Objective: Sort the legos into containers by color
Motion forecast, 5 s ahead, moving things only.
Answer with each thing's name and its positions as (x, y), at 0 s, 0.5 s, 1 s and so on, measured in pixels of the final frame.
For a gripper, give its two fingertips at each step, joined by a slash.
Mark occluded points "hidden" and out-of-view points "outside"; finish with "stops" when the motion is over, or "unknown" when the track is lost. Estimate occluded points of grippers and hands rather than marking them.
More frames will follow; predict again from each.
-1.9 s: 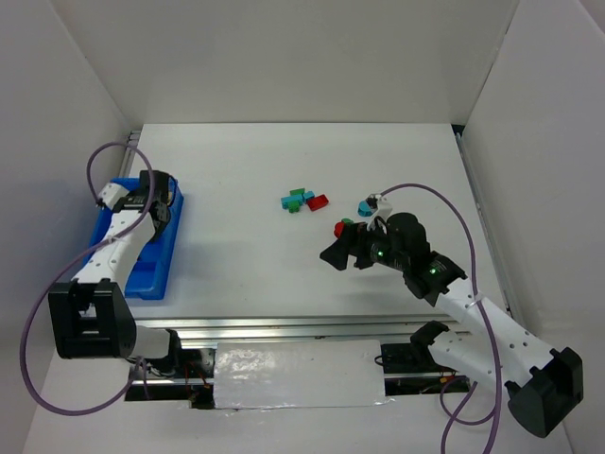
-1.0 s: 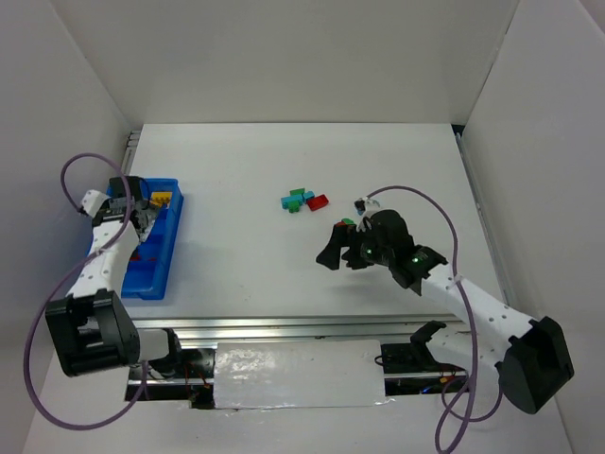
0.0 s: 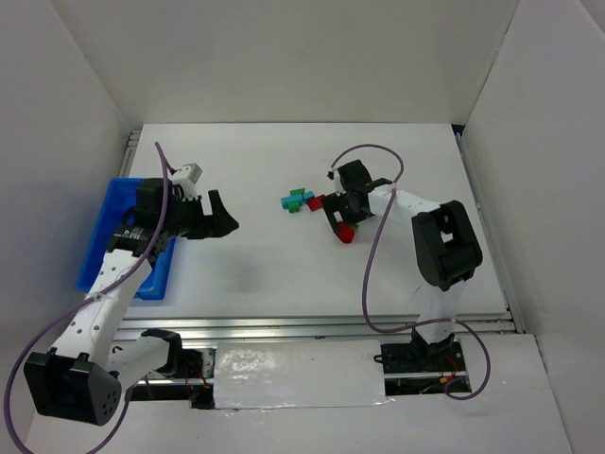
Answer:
rounded red lego: (344, 233) (324, 242) (291, 256) (282, 258) (282, 258) (284, 265) (284, 274) (283, 280) (284, 276) (281, 262) (281, 268)
curved green lego: (353, 227) (350, 229) hidden hidden (293, 246) (292, 251) (292, 259) (292, 264) (291, 264) (290, 256) (290, 256)
robot's left gripper: (210, 225)/(237, 224) (213, 226)/(239, 224) (261, 235)/(279, 230) (285, 250)/(299, 249) (291, 249)/(299, 250) (292, 252)/(296, 260) (295, 261)/(295, 272) (296, 266)/(295, 276) (296, 263)/(295, 278) (293, 252)/(297, 275) (285, 236)/(298, 255)
robot's right gripper: (335, 229)/(361, 217) (330, 234)/(348, 226) (277, 264)/(289, 243) (278, 259)/(293, 239) (274, 263)/(294, 236) (309, 268)/(314, 240) (304, 278)/(301, 257) (295, 276)/(292, 264) (295, 276)/(292, 263) (293, 268)/(293, 256) (294, 267)/(293, 256)

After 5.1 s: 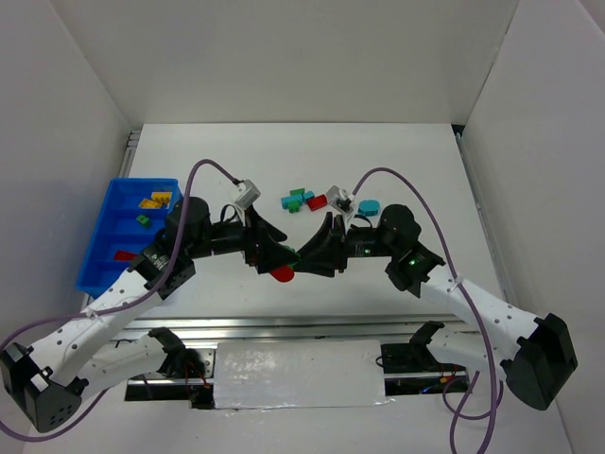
rounded red lego: (281, 270) (278, 266) (286, 249) (285, 244) (281, 240) hidden (129, 249) (130, 249) (139, 250) (150, 250) (149, 252)
curved green lego: (290, 256) (288, 255) (295, 240) (300, 234) (308, 225) (314, 225) (316, 229) (317, 232) (317, 235) (316, 237) (310, 238)
robot's left gripper: (285, 236)/(298, 255) (281, 227)/(297, 246) (274, 222)/(289, 244) (288, 244)/(292, 255) (273, 235)/(281, 243) (133, 243)/(144, 231) (119, 255)/(126, 242) (124, 256)/(131, 243) (125, 255)/(132, 241) (124, 263)/(138, 235) (215, 203)/(235, 199)
robot's right gripper: (293, 266)/(293, 256) (291, 261)/(292, 251) (299, 249)/(301, 241) (301, 247)/(301, 238) (310, 233)/(312, 225) (316, 235)/(320, 227) (318, 239)/(322, 232) (319, 241)/(322, 234) (319, 244)/(322, 236) (320, 246)/(323, 238) (313, 247)/(315, 241)

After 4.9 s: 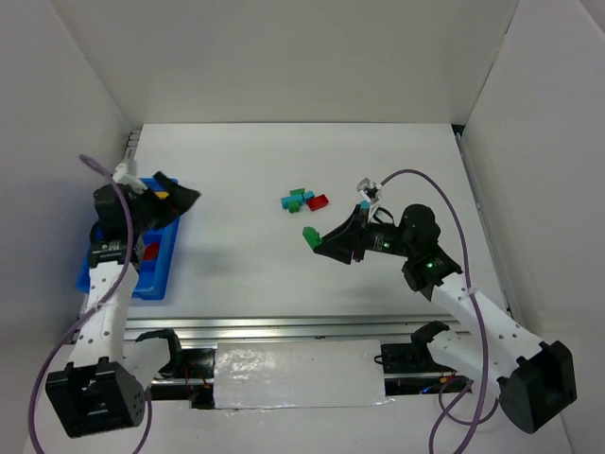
curved green lego: (312, 237) (303, 240) (297, 243) hidden hidden (140, 225) hidden hidden (140, 225) stops
rectangular red lego: (318, 201) (318, 201) (318, 201) (318, 201) (318, 201) (318, 201) (318, 201) (318, 201) (318, 202) (317, 207) (255, 194)
robot's left gripper: (177, 208)/(198, 193) (284, 228)/(292, 248) (296, 230)/(301, 239) (176, 173)/(189, 164) (123, 219)/(131, 208) (125, 224)/(144, 198) (248, 193)/(279, 193) (278, 200)/(306, 206) (319, 185)/(337, 203) (321, 204)/(327, 212) (282, 152)/(296, 155)
robot's right gripper: (315, 247)/(318, 240) (306, 249)/(307, 244) (299, 252)/(300, 245) (294, 248)/(307, 240) (296, 250)/(311, 243) (297, 250)/(313, 243) (331, 224)/(353, 232) (346, 222)/(369, 237) (358, 220)/(379, 233) (352, 229)/(374, 241) (350, 229)/(370, 240)

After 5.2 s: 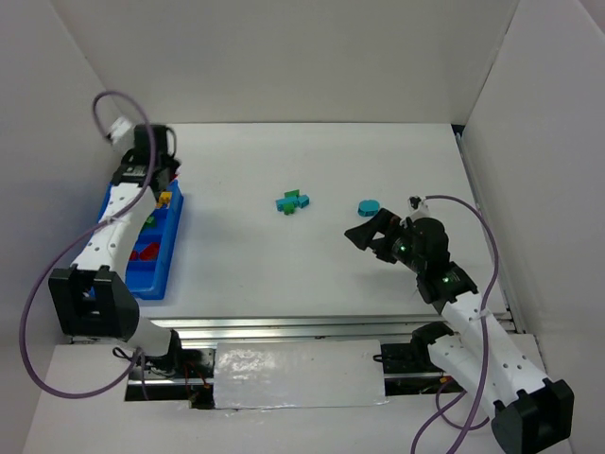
rectangular red lego: (172, 176) (145, 214) (136, 233) (137, 245) hidden hidden hidden hidden hidden hidden hidden
rounded teal lego: (369, 207) (369, 207) (369, 207) (369, 207) (369, 207) (369, 207) (369, 207) (367, 208) (362, 207) (358, 206) (311, 226)
robot's left gripper: (161, 174)/(171, 163) (123, 227)/(128, 214) (120, 239)/(124, 226) (118, 254)/(124, 224) (187, 193)/(215, 175) (192, 230)/(224, 225) (196, 236)/(228, 234) (196, 235)/(228, 234) (196, 235)/(228, 234) (195, 235)/(227, 233) (204, 236)/(234, 234)
robot's right gripper: (347, 230)/(368, 240) (343, 234)/(363, 243) (341, 237)/(362, 246) (339, 240)/(360, 249) (356, 203)/(381, 218) (369, 195)/(389, 218) (367, 197)/(383, 219) (367, 199)/(377, 211) (360, 197)/(371, 207) (355, 200)/(366, 207) (317, 218)/(331, 219)

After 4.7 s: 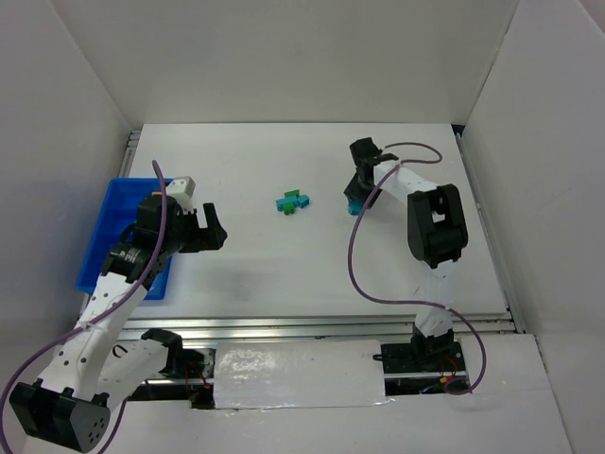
rounded teal lego: (356, 205) (270, 244) (254, 246) (246, 246) hidden hidden (117, 271) (122, 278) hidden hidden hidden
robot's left gripper: (194, 235)/(226, 233) (224, 237)/(248, 230) (238, 252)/(252, 244) (241, 249)/(249, 244) (115, 260)/(124, 246) (91, 281)/(97, 266) (103, 278)/(113, 254) (116, 268)/(133, 237) (150, 245)/(171, 222) (158, 239)/(178, 218) (161, 238)/(181, 217)
robot's right gripper: (352, 199)/(364, 206) (266, 248)/(277, 239) (249, 258)/(259, 245) (241, 257)/(252, 242) (255, 259)/(278, 237) (267, 265)/(291, 243) (266, 270)/(290, 248) (260, 212)/(290, 208) (293, 203)/(320, 199) (299, 202)/(318, 193) (298, 203)/(311, 195)

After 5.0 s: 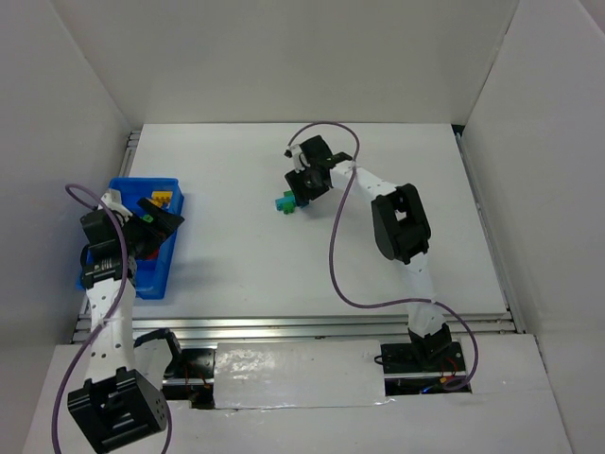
small teal lego: (302, 201) hidden (294, 228) (267, 252) (263, 252) (262, 250) (195, 227) (126, 256) (129, 264) hidden (147, 286)
robot's left gripper: (162, 238)/(181, 217) (164, 237)/(183, 217) (206, 231)/(224, 218) (249, 244)/(266, 234) (260, 250)/(275, 242) (263, 246)/(271, 242) (183, 225)/(193, 215) (114, 263)/(121, 250) (112, 279)/(124, 249) (115, 263)/(133, 231) (139, 236)/(168, 216)
robot's right gripper: (298, 204)/(311, 196) (299, 204)/(308, 199) (291, 229)/(299, 223) (267, 257)/(271, 249) (265, 254)/(270, 245) (264, 250)/(270, 241) (264, 254)/(285, 232) (274, 254)/(296, 233) (275, 259)/(295, 238) (270, 212)/(299, 205) (288, 196)/(315, 200)

